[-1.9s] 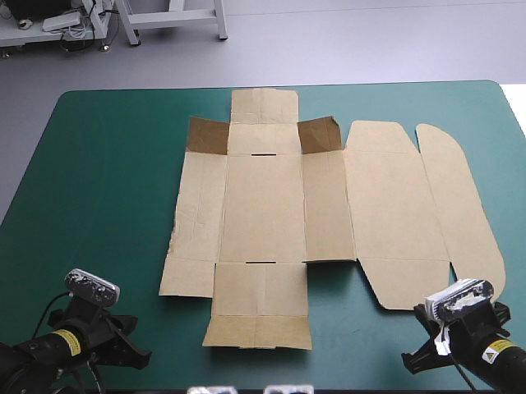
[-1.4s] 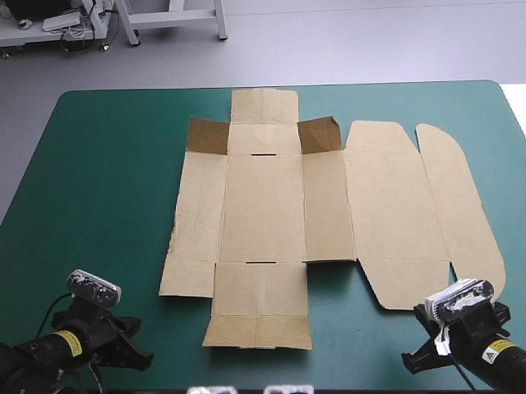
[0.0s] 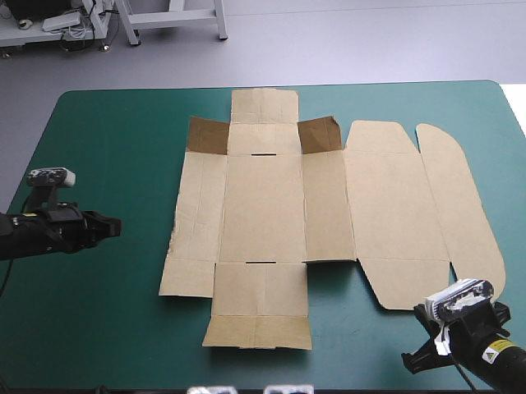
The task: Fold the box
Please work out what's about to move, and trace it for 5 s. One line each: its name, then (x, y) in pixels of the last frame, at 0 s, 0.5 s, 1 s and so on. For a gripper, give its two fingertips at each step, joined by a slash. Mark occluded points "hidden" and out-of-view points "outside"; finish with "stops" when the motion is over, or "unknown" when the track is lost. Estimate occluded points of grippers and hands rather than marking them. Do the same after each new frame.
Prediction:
brown cardboard box: (322, 218) (322, 218) (322, 218) (322, 218) (322, 218) (324, 217) (324, 217) (316, 219) (305, 244) (308, 258) (305, 267)
left gripper: (120, 222)/(120, 232) (135, 224)/(126, 236) (149, 227)/(132, 240) (170, 227)/(148, 242) (197, 226)/(181, 239) (199, 232)/(193, 236) (199, 229)/(194, 233) (199, 216)/(195, 220) (232, 172)/(231, 177) (258, 147)/(258, 153) (245, 164)/(244, 170)
right gripper: (415, 310)/(421, 305) (415, 310)/(421, 305) (415, 310)/(421, 305) (415, 310)/(421, 305) (415, 310)/(421, 305) (414, 310)/(420, 305) (414, 310)/(420, 305) (415, 306)/(421, 301) (428, 281)/(434, 275) (442, 248)/(448, 242) (440, 209)/(444, 202)

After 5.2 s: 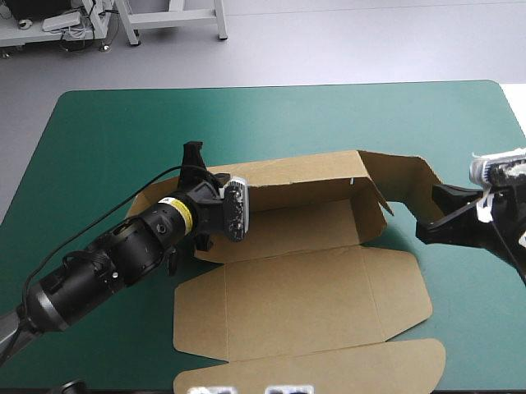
brown cardboard box: (296, 274) (286, 277) (284, 276) (284, 276) (284, 275) (274, 276) (271, 277) (270, 277) (262, 282) (264, 281) (268, 279)
left gripper: (230, 177)/(229, 184) (236, 183)/(234, 189) (228, 184)/(227, 190) (227, 184)/(226, 190) (224, 185)/(223, 192) (225, 185)/(224, 191) (224, 184)/(224, 191) (224, 185)/(224, 191) (222, 185)/(222, 191) (223, 185)/(223, 191) (229, 186)/(230, 193)
right gripper: (432, 194)/(436, 186) (414, 165)/(415, 156) (390, 146)/(391, 140) (377, 151)/(379, 143) (367, 165)/(368, 159) (373, 183)/(374, 177) (366, 217)/(367, 210) (356, 230)/(356, 223) (343, 250)/(343, 244) (337, 258)/(336, 251) (338, 240)/(337, 233)

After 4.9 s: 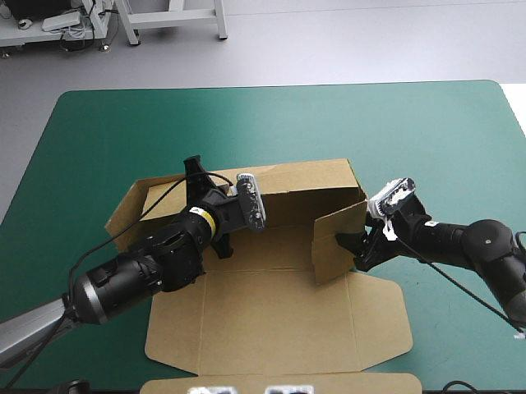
brown cardboard box: (265, 279) (277, 277) (276, 276) (281, 275) (290, 266) (292, 265) (293, 265) (293, 267) (293, 270) (302, 273) (308, 272)
left gripper: (228, 185)/(228, 192) (235, 190)/(235, 196) (233, 195)/(233, 202) (231, 191)/(233, 199) (226, 182)/(232, 197) (216, 188)/(233, 211) (204, 202)/(231, 220) (171, 199)/(197, 216) (87, 201)/(93, 205) (32, 213)/(38, 216) (39, 213)/(44, 217)
right gripper: (337, 241)/(336, 235) (341, 233)/(340, 226) (346, 225)/(345, 218) (350, 216)/(356, 211) (359, 200)/(366, 195) (361, 198)/(369, 193) (363, 199)/(370, 194) (366, 199)/(373, 193) (369, 205)/(377, 199) (384, 210)/(393, 205) (369, 193)/(380, 189)

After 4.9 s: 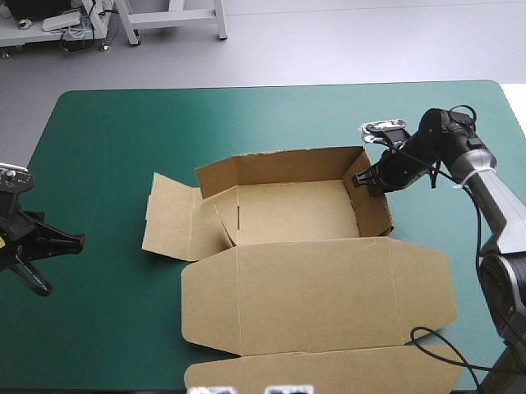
brown cardboard box: (307, 273) (311, 272) (312, 272) (312, 272) (312, 272) (311, 271) (310, 265) (316, 250) (342, 236) (336, 225) (331, 214)
left gripper: (39, 213)/(44, 217) (39, 213)/(44, 217) (39, 213)/(44, 217) (42, 214)/(48, 217) (47, 214)/(52, 218) (50, 215)/(56, 218) (55, 215)/(61, 218) (58, 215)/(64, 218) (59, 211)/(64, 214) (75, 204)/(79, 208) (92, 196)/(94, 202)
right gripper: (371, 193)/(381, 190) (365, 192)/(376, 188) (358, 181)/(369, 177) (354, 180)/(365, 176) (351, 203)/(369, 195) (357, 212)/(373, 205) (359, 199)/(371, 194) (368, 177)/(378, 171) (403, 165)/(413, 159) (409, 154)/(419, 147) (415, 142)/(425, 136)

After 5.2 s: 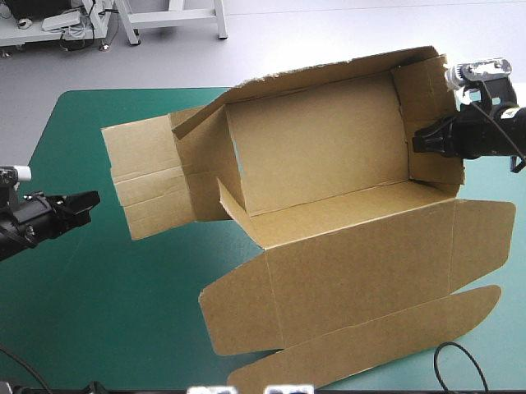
brown cardboard box: (329, 210) (323, 212) (317, 213) (311, 215) (317, 211) (331, 211) (338, 211) (328, 207) (310, 204) (289, 212) (279, 227)
left gripper: (97, 194)/(99, 199) (108, 192)/(110, 197) (119, 189)/(120, 195) (129, 187)/(131, 192) (175, 185)/(177, 190) (204, 180)/(204, 187) (217, 175)/(220, 188) (214, 164)/(225, 179) (210, 154)/(225, 164) (198, 162)/(212, 165) (187, 172)/(199, 173)
right gripper: (417, 138)/(427, 132) (411, 140)/(421, 134) (405, 141)/(415, 135) (399, 143)/(409, 137) (398, 137)/(408, 131) (401, 137)/(411, 132) (403, 137)/(413, 132) (393, 137)/(403, 132) (371, 139)/(381, 133) (343, 143)/(352, 137) (328, 155)/(339, 150)

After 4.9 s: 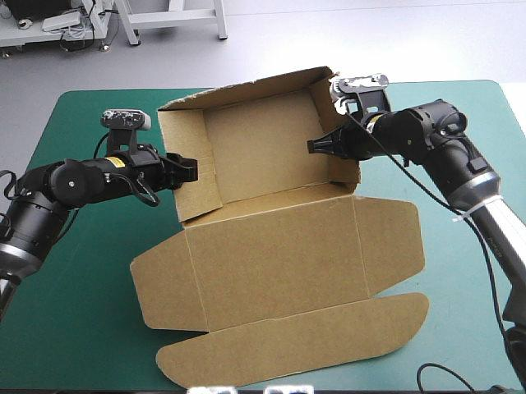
brown cardboard box: (275, 220) (288, 248) (287, 265) (277, 271) (281, 275) (284, 276) (275, 278) stops
left gripper: (185, 166)/(197, 166) (191, 191)/(204, 192) (194, 208)/(206, 212) (193, 206)/(204, 211) (199, 209)/(210, 213) (201, 211)/(213, 215) (196, 210)/(207, 214) (211, 212)/(220, 217) (206, 206)/(213, 210) (174, 173)/(184, 181) (114, 260)/(122, 266)
right gripper: (326, 149)/(336, 144) (335, 173)/(346, 168) (336, 193)/(347, 189) (333, 203)/(345, 199) (339, 209)/(351, 205) (342, 211)/(353, 207) (334, 217)/(345, 213) (314, 220)/(320, 216) (308, 206)/(317, 203) (329, 187)/(340, 185) (328, 186)/(340, 184)

